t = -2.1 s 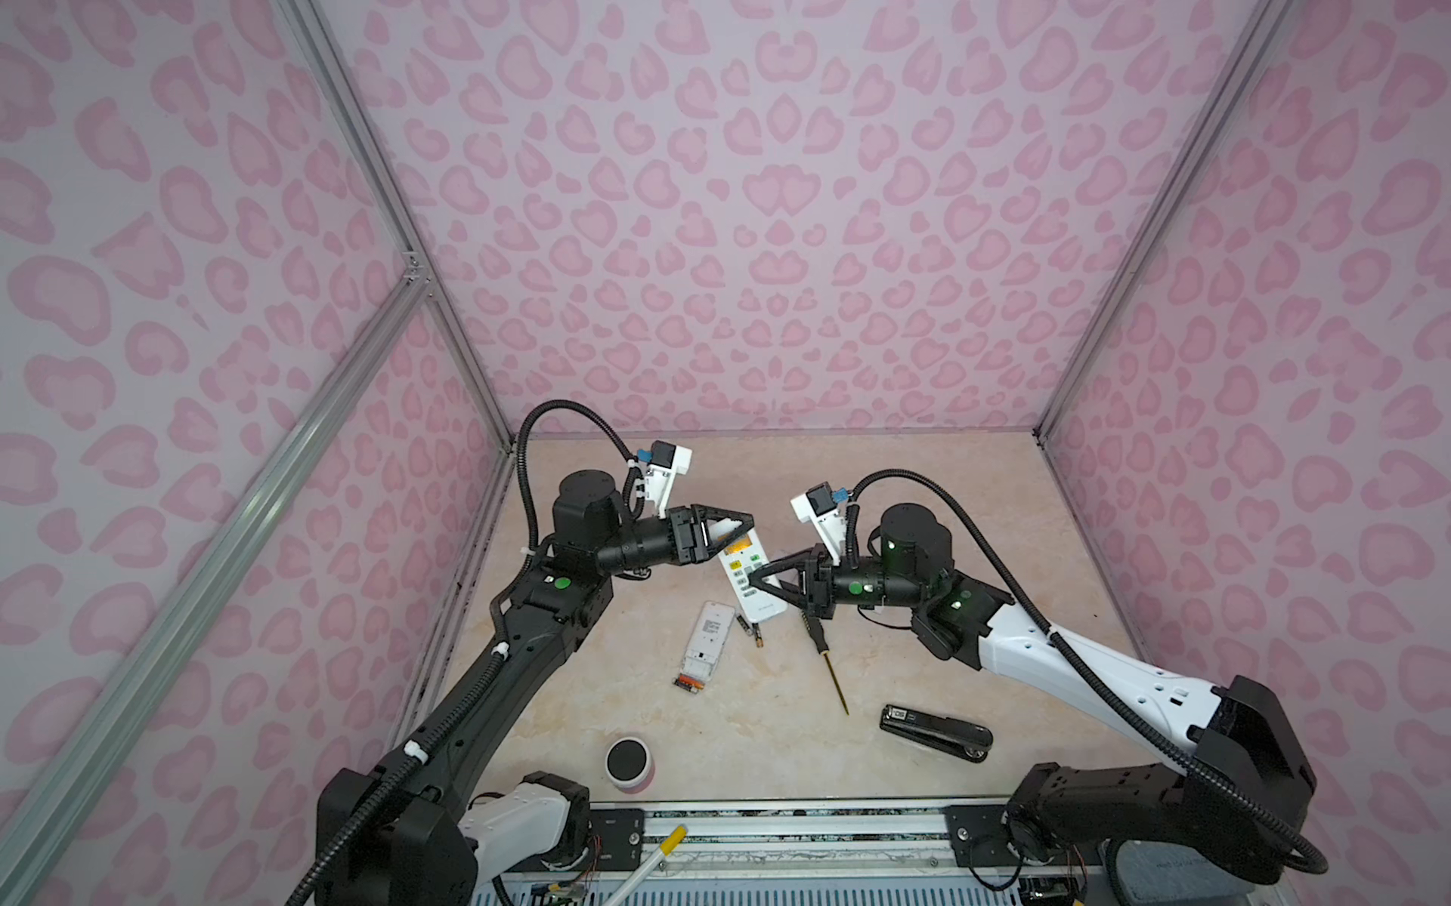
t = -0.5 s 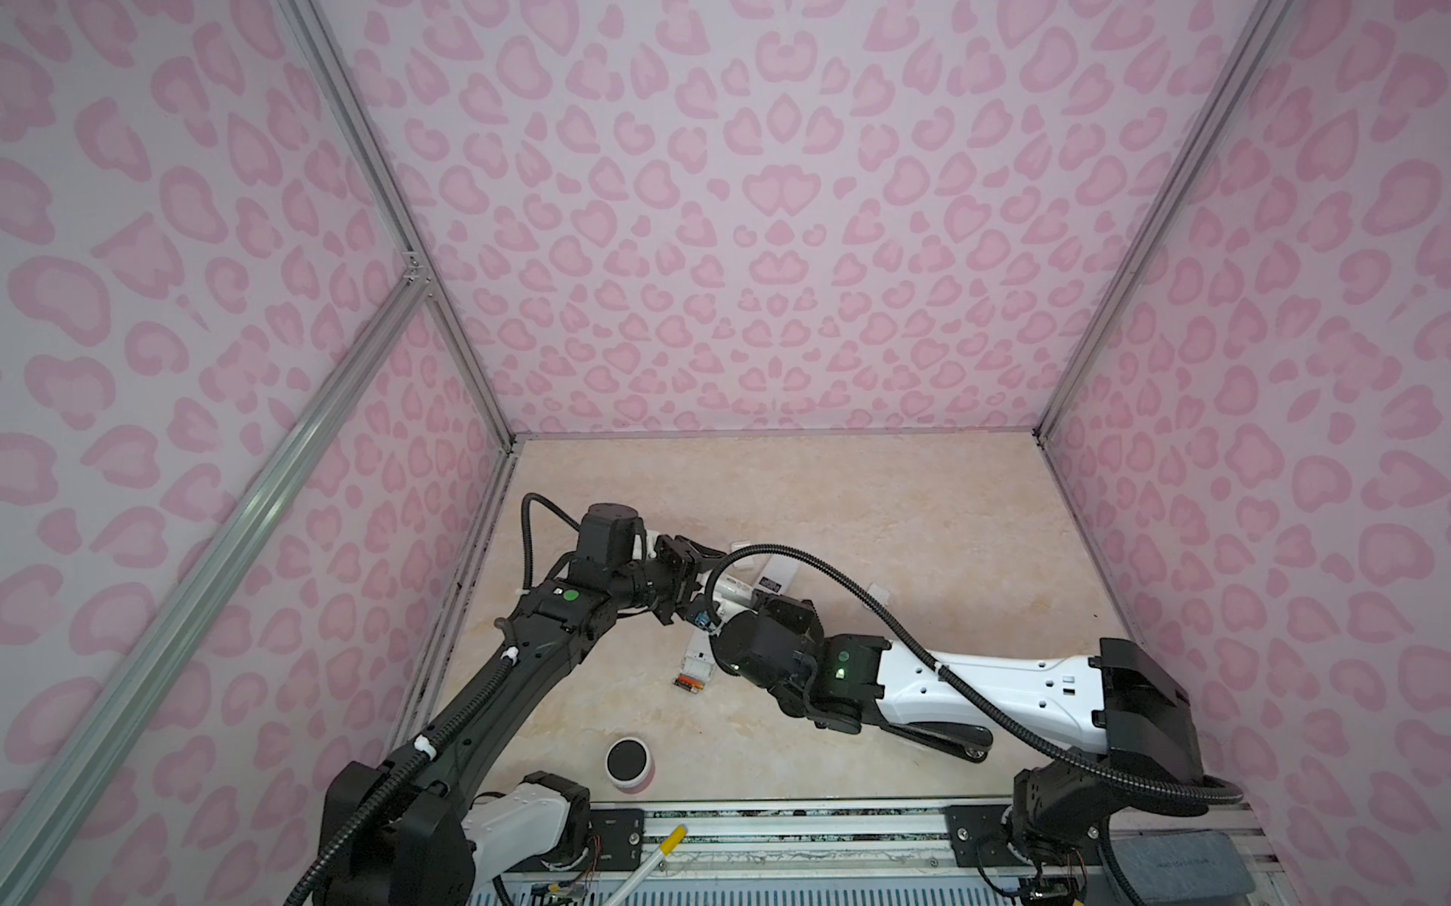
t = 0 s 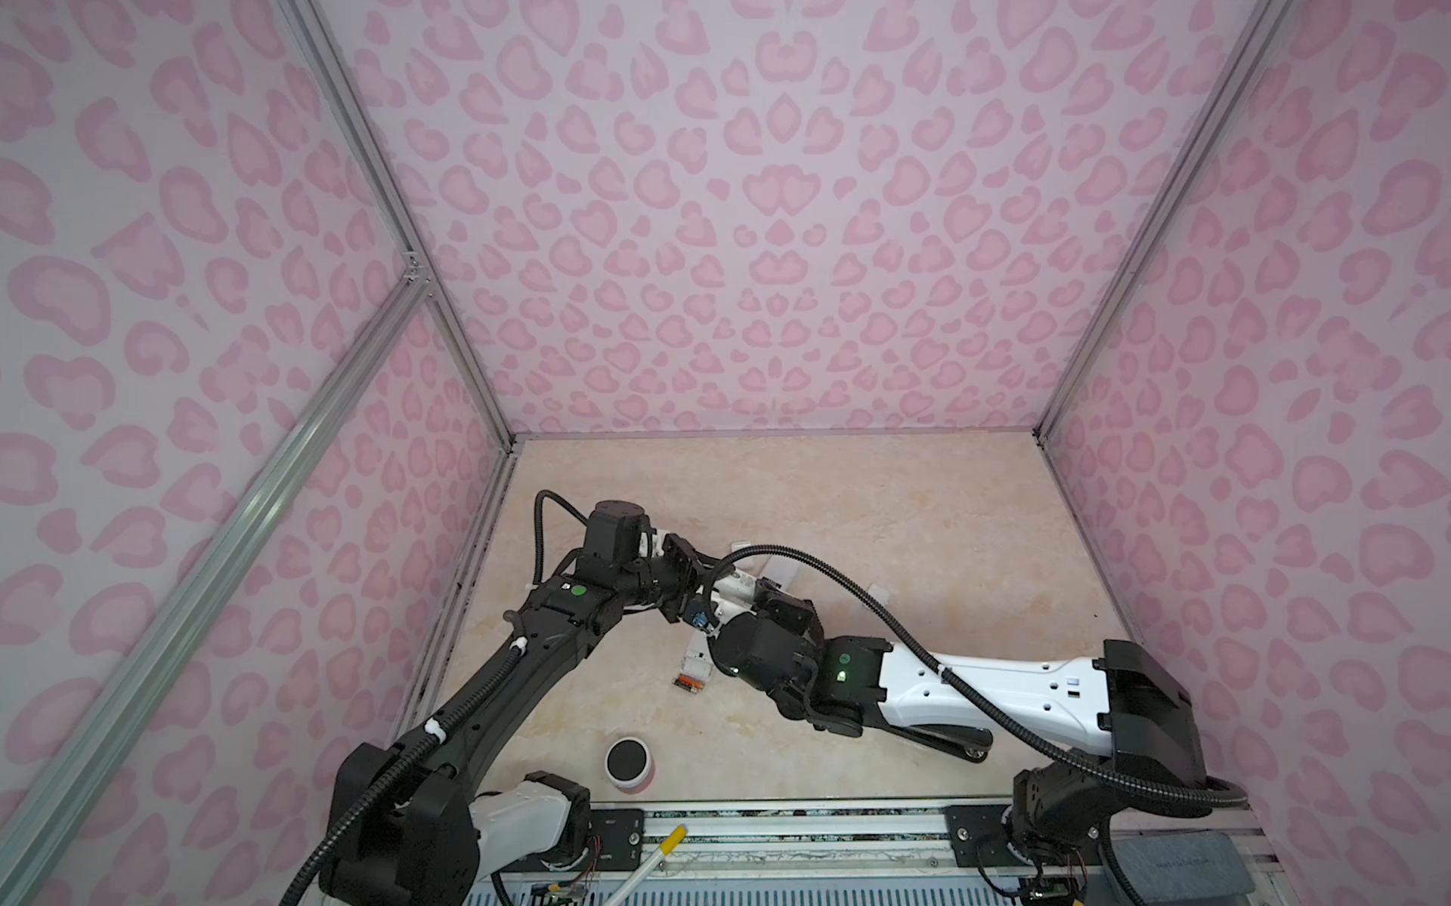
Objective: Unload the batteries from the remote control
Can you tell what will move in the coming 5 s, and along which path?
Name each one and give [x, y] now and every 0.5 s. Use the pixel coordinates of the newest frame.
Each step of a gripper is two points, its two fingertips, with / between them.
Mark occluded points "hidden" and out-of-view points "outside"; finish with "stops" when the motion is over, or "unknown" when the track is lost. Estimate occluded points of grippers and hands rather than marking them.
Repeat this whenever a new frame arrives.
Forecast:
white remote control: [739, 587] [762, 564] [781, 532] [791, 515] [791, 514] [792, 515] [793, 521] [791, 521] [789, 521] [786, 524] [780, 535]
white battery cover: hidden [784, 575] [804, 543] [815, 524] [816, 524] [816, 526] [818, 532] [816, 532] [817, 533] [824, 535] [842, 540]
robot's left gripper: [731, 575]/[733, 568] [741, 545]/[745, 539] [765, 515]/[768, 511] [776, 500]/[777, 495] [776, 498]/[777, 494] [776, 501]/[777, 497] [775, 505]/[776, 501] [774, 506]/[776, 503] [773, 508]/[774, 504] [773, 510]/[774, 506] [760, 517]/[761, 513]
robot's right gripper: [747, 610]/[761, 583] [795, 565]/[832, 546] [815, 543]/[839, 553] [817, 524]/[826, 532] [818, 515]/[829, 527] [819, 521]/[824, 527] [823, 525]/[828, 531] [826, 522]/[828, 525] [821, 523]/[823, 526] [821, 522]/[822, 523] [844, 525]/[845, 526]

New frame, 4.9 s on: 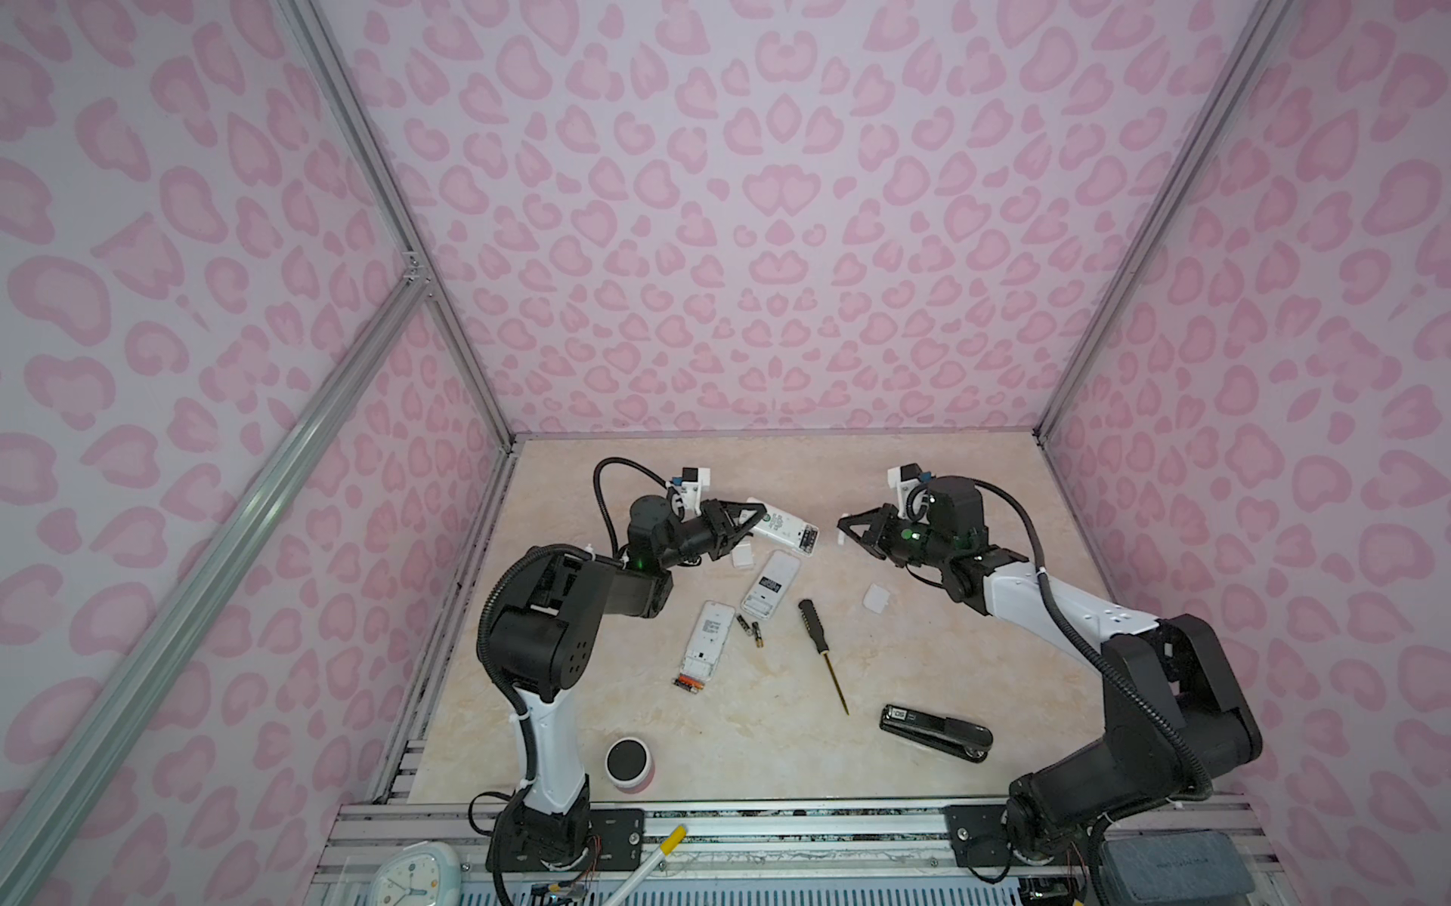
white remote control: [782, 528] [764, 582] [760, 596] [754, 610] [784, 618] [822, 622] [843, 625] [830, 625] [818, 620] [825, 624] [837, 632]
white battery cover: [843, 537] [834, 557] [828, 566] hidden hidden hidden [828, 566] stops
black-handled screwdriver: [823, 652] [823, 652] [823, 652] [823, 652] [850, 641] [884, 627] [902, 617] stops
small dark battery: [807, 541] [787, 598] [783, 612] [777, 626] [804, 636] [840, 643] [860, 646] [847, 644] [833, 638] [840, 644] [852, 652]
small dark battery: [809, 535] [789, 591] [786, 605] [780, 619] [808, 630] [846, 638] [865, 642] [853, 639] [837, 633] [845, 639] [859, 648]
robot's left gripper: [764, 514]/[765, 510] [746, 565]/[748, 562] [742, 575]/[745, 571] [738, 589]/[741, 586] [757, 601]/[761, 598] [818, 595]/[823, 592] [821, 606]/[835, 601] [806, 603]/[836, 602] [795, 585]/[843, 590] [802, 591]/[852, 601] [790, 573]/[841, 586]
robot's right gripper: [840, 523]/[841, 524] [831, 551]/[833, 552] [828, 557]/[850, 555] [794, 605]/[822, 600] [825, 619]/[830, 618] [896, 578]/[905, 580] stops

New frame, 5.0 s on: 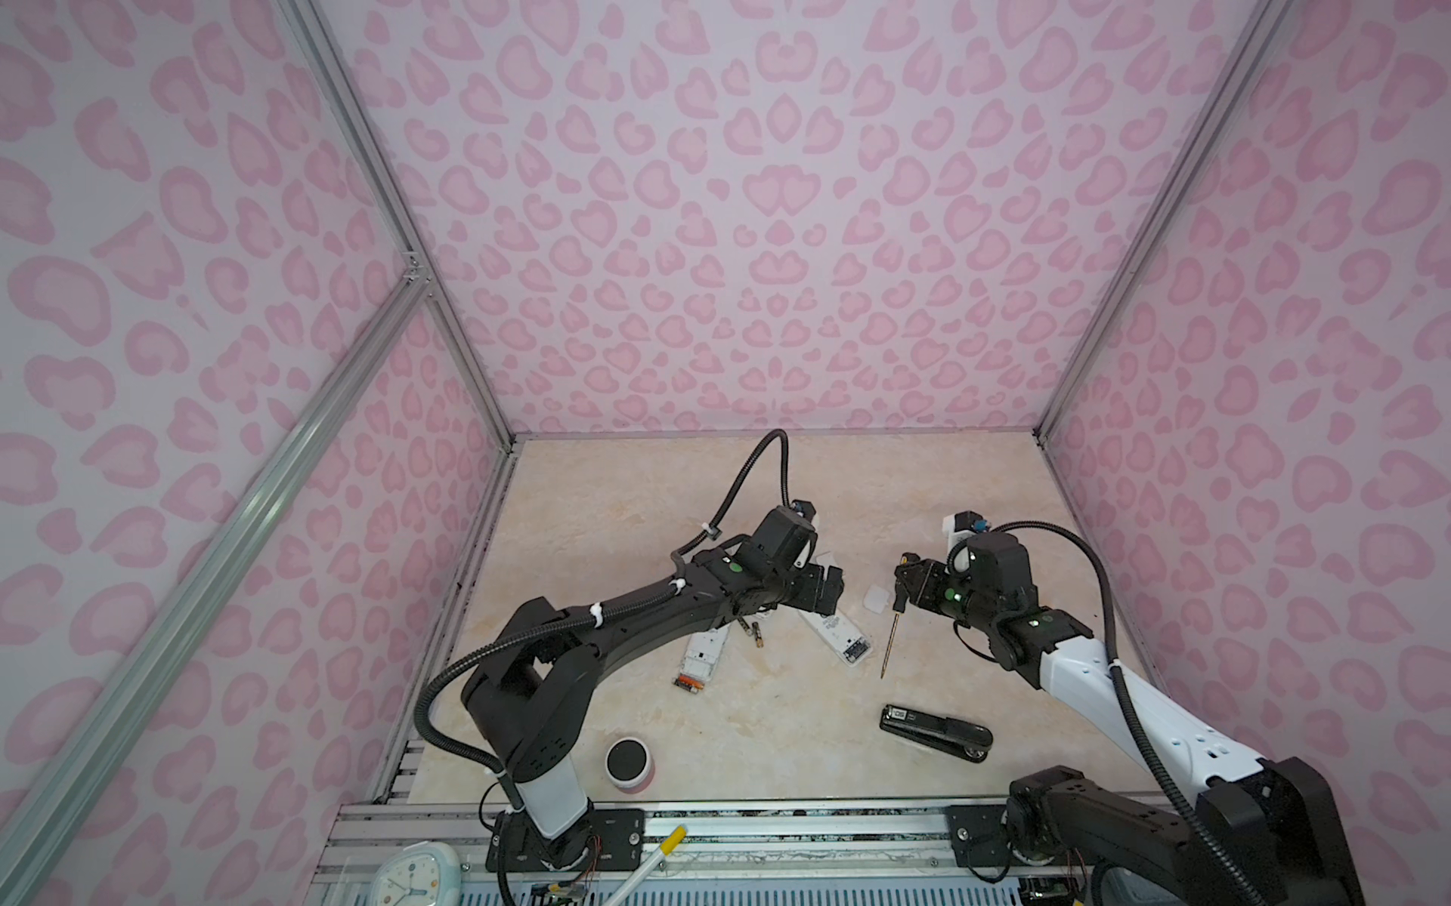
black-handled screwdriver: [896, 612] [901, 576] [899, 565] [896, 570] [894, 578] [900, 587] [910, 598] [891, 600] [873, 602] [841, 607] [834, 614]
small dark battery: [859, 648] hidden [859, 648] hidden hidden hidden [857, 648] [844, 648] [832, 648] stops
robot's left gripper: [790, 573]/[841, 586] [847, 597]/[883, 617] [885, 618]/[886, 619] [872, 617]/[873, 618] [868, 621]/[869, 622] [812, 630]/[837, 641] [814, 644]/[834, 645] [816, 608]/[834, 607] [831, 595]/[852, 595] [797, 624]/[818, 626] [802, 672]/[820, 674]
robot's right gripper: [899, 571]/[908, 574] [910, 536]/[917, 540] [913, 532]/[921, 538] [890, 553]/[899, 559] [889, 556]/[893, 559] [896, 571]/[904, 573] [909, 583]/[919, 584] [884, 593]/[894, 593] [865, 589]/[874, 587] [828, 594]/[836, 588] [824, 609]/[831, 601]

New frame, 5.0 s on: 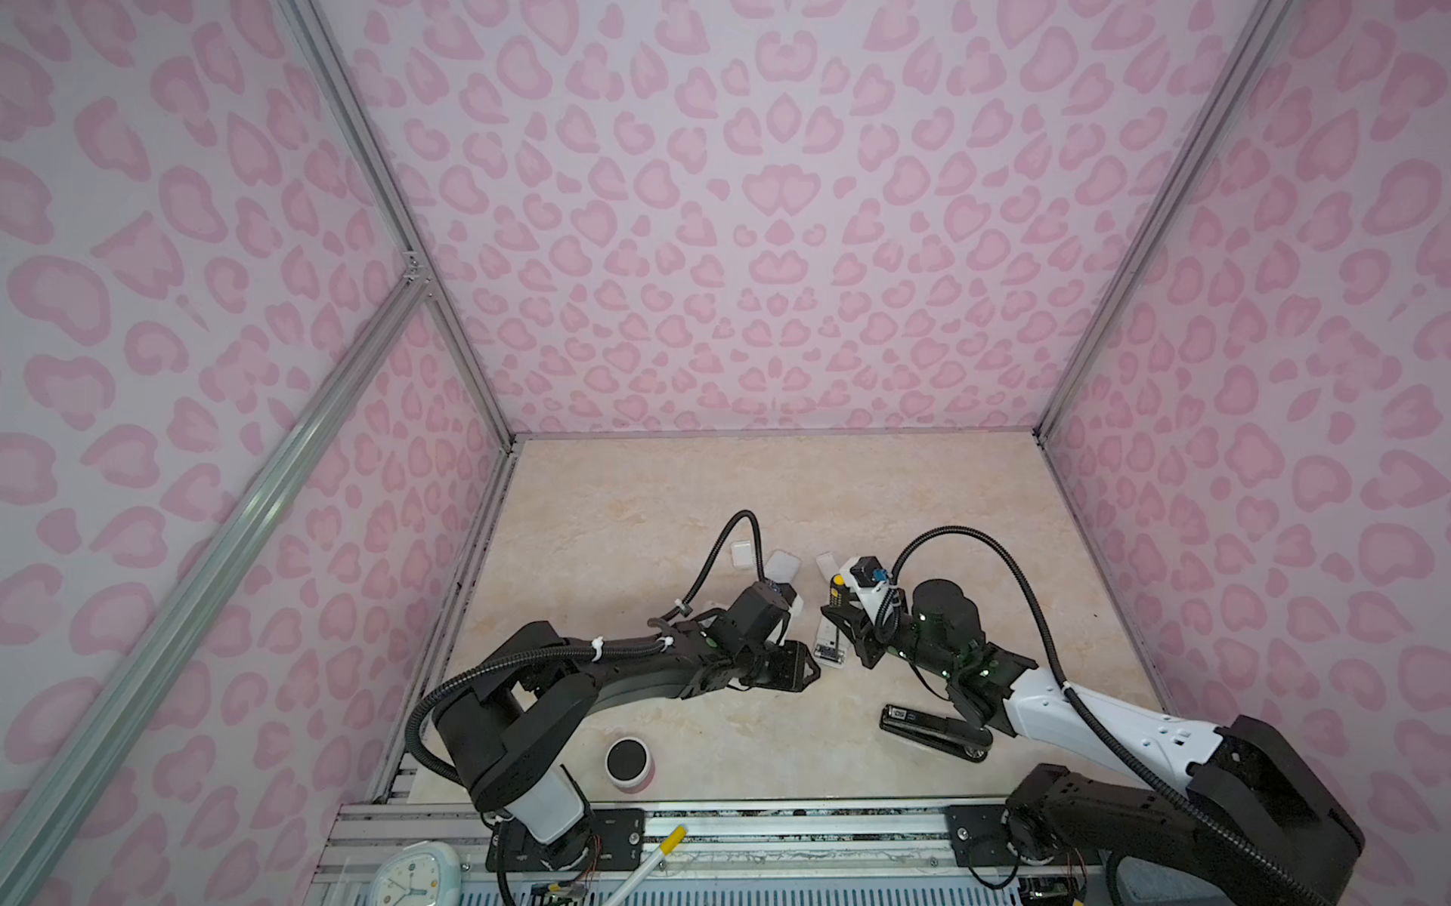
black-handled screwdriver: [834, 614] [839, 613] [855, 604] [846, 620] [835, 618] [826, 617] [827, 622] [825, 621] [823, 612] [816, 599] [817, 589]
robot's left gripper: [802, 672]/[820, 674] [815, 686]/[824, 686] [813, 667]/[820, 666] [807, 648]/[816, 647] [793, 648]/[803, 647] [799, 659]/[809, 658] [806, 664]/[815, 663] [805, 666]/[813, 665] stops
robot's right gripper: [824, 609]/[831, 601] [825, 610]/[832, 601] [849, 594]/[857, 587] [831, 612]/[839, 605] [825, 602]/[832, 594] [810, 608]/[817, 600] [812, 618]/[818, 608] [813, 615]/[819, 607] [811, 603]/[818, 595] [801, 588]/[808, 581] [809, 577]/[817, 570]

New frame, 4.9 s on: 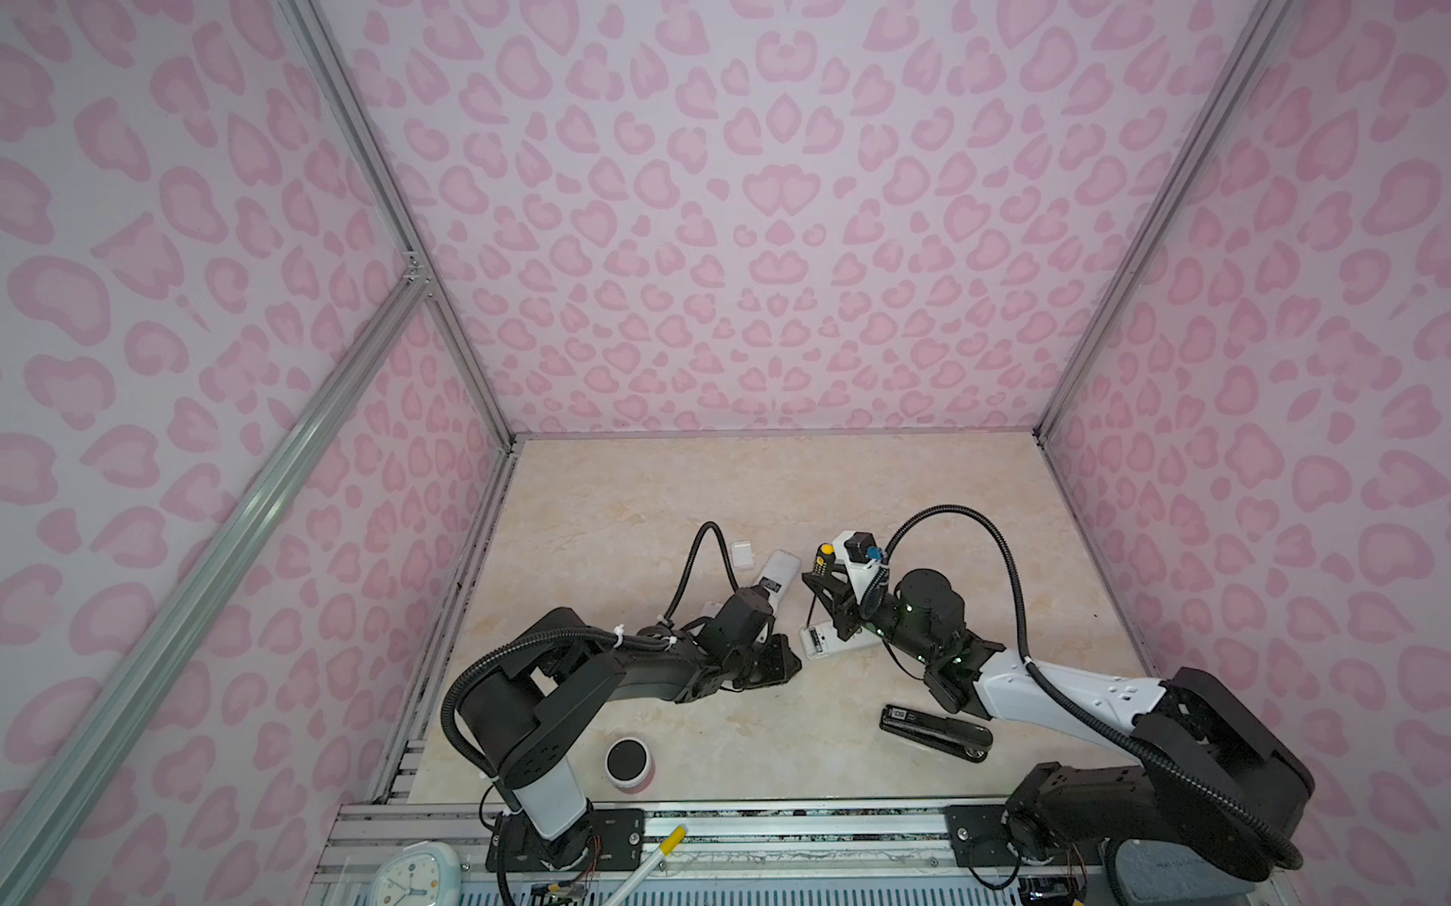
black-handled screwdriver: [816, 587] [820, 598] [818, 600] [815, 599] [804, 595] [823, 580] [941, 609] [939, 621] stops
small dark battery: [809, 646] [811, 646] [809, 647] [806, 648] [791, 648] [778, 650] stops
small dark battery: [819, 641] [819, 643] hidden hidden hidden [769, 625] stops
robot's left gripper: [795, 666]/[800, 665] [795, 661]/[803, 659] [798, 660]/[805, 658] [798, 659]/[802, 658] [771, 662]/[776, 660] [758, 647]/[766, 645] [701, 590]/[714, 589] [661, 577]/[682, 574] [572, 534]/[628, 523] [561, 521]/[621, 517] [537, 581]/[594, 568]
robot's right gripper: [806, 575]/[814, 568] [810, 585]/[818, 579] [809, 589]/[817, 583] [804, 584]/[812, 578] [784, 580]/[792, 574] [813, 559]/[822, 554] [938, 588]/[949, 590] [930, 603]/[953, 608] [938, 562]/[971, 568] [963, 552]/[1026, 563] [984, 569]/[1048, 584]

